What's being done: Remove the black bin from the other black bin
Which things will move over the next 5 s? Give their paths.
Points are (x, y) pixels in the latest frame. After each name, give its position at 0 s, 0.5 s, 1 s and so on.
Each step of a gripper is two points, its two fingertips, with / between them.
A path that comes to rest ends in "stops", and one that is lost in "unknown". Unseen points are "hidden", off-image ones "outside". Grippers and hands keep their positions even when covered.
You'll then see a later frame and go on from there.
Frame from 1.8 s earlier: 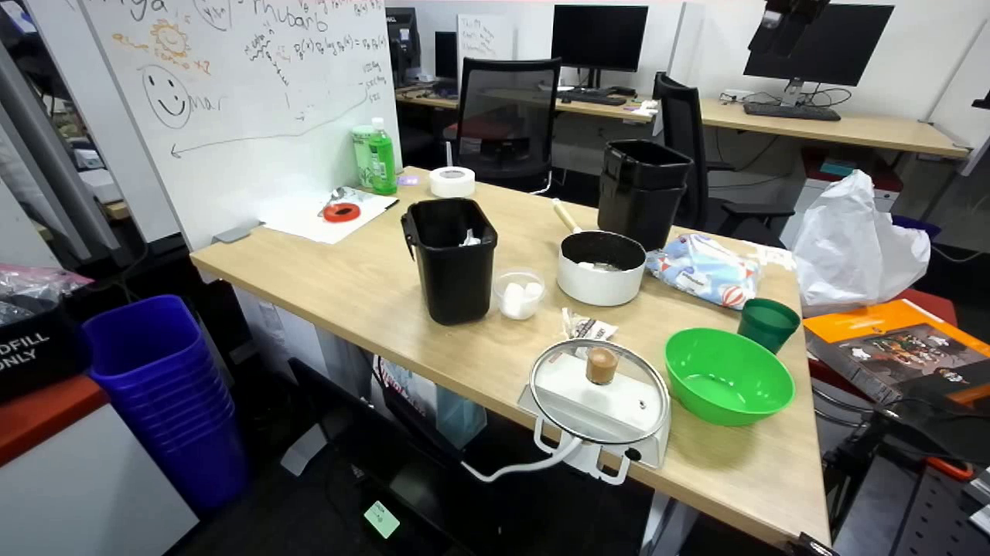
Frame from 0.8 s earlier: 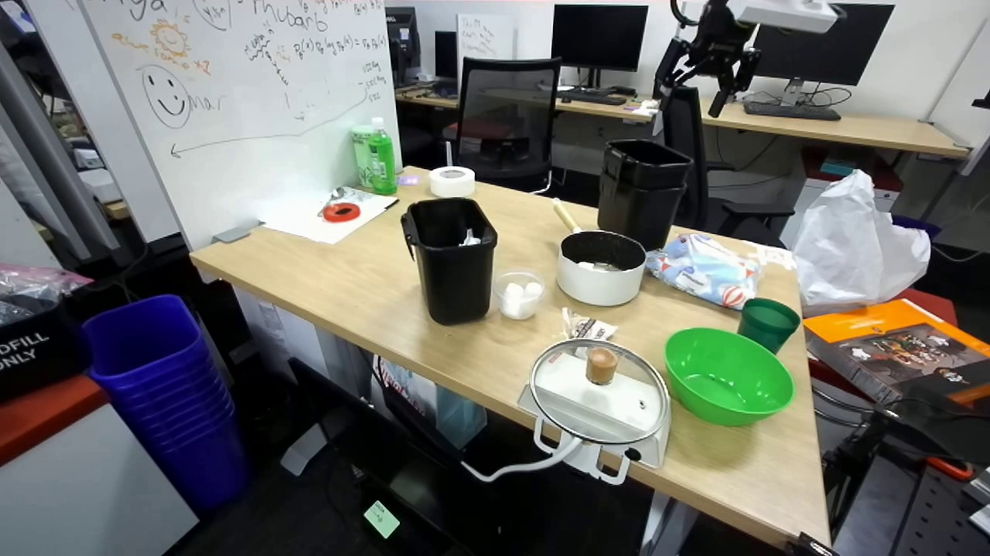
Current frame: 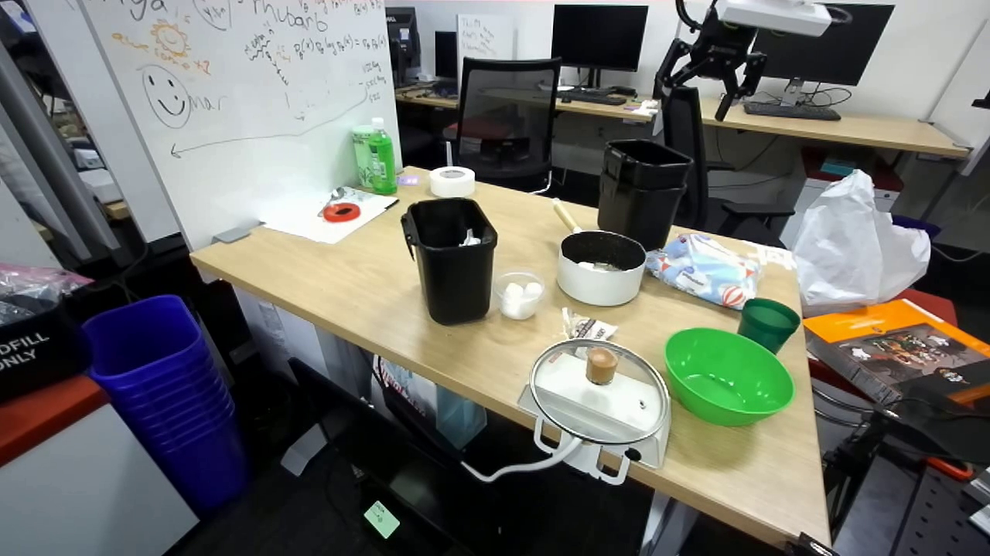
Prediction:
black plastic bin: (643, 190) (643, 190) (643, 190) (641, 190) (635, 189) (629, 189) (625, 184) (621, 164) (619, 172) (615, 184) (611, 185)
black plastic bin: (639, 207) (639, 207) (639, 207) (637, 207) (631, 206) (625, 206) (622, 201) (617, 182) (615, 190) (610, 200) (606, 202)
gripper: (716, 119)/(667, 111) (714, 151)/(665, 138) (694, 171)/(654, 155) (681, 178)/(652, 162) (668, 176)/(657, 170) (662, 169)/(659, 167) (658, 157)/(655, 155) (654, 129)/(652, 127) (650, 159)/(647, 157) (659, 149)/(656, 148) (654, 159)/(651, 157)

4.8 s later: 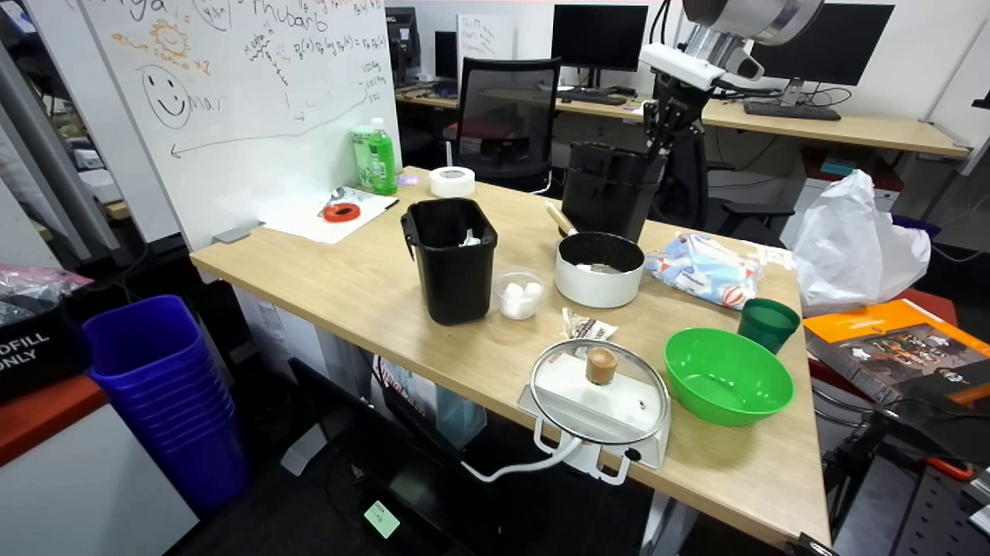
black plastic bin: (611, 188) (613, 180) (618, 169) (618, 155) (620, 121) (600, 95) (545, 98) (513, 113) (490, 130) (498, 175) (499, 208)
gripper: (653, 164)/(650, 162) (653, 148)/(650, 146) (663, 139)/(660, 137) (659, 137)/(655, 134) (662, 102)/(659, 100) (654, 75)/(651, 72) (597, 76)/(593, 73) (556, 104)/(552, 102) (539, 113)/(535, 111) (542, 160)/(539, 158) (542, 190)/(538, 188)

